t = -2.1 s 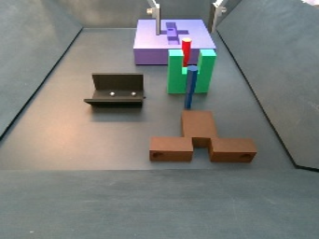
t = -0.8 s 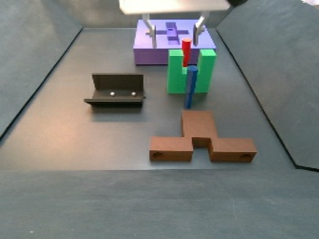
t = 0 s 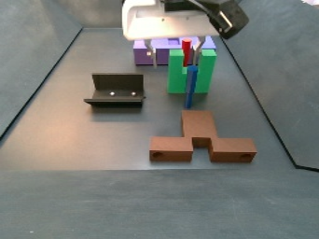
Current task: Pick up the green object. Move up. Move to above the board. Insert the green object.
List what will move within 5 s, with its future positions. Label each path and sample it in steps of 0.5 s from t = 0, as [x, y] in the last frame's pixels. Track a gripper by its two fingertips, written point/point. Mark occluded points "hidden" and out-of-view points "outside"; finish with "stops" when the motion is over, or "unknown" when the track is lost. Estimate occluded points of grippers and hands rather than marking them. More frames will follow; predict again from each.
green U-shaped block: [190, 71] [190, 71] [190, 71] [190, 71] [188, 69] [187, 67] [187, 55] [191, 25] [193, 7] hidden hidden
gripper: [155, 66]/[190, 64] [155, 70]/[189, 68] [155, 70]/[190, 68] [162, 68]/[183, 67] [164, 65]/[179, 65] [161, 64]/[176, 64] [160, 63]/[176, 63] [161, 43]/[177, 43] outside outside outside

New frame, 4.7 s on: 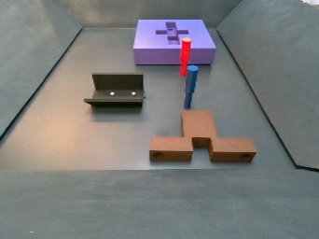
green U-shaped block: hidden hidden hidden [168, 1] [168, 3] [170, 9] [171, 13] [172, 14] [172, 15] stops
gripper: outside outside outside outside outside [150, 5]/[162, 5] [152, 9]/[164, 9] [153, 11]/[164, 11] stops

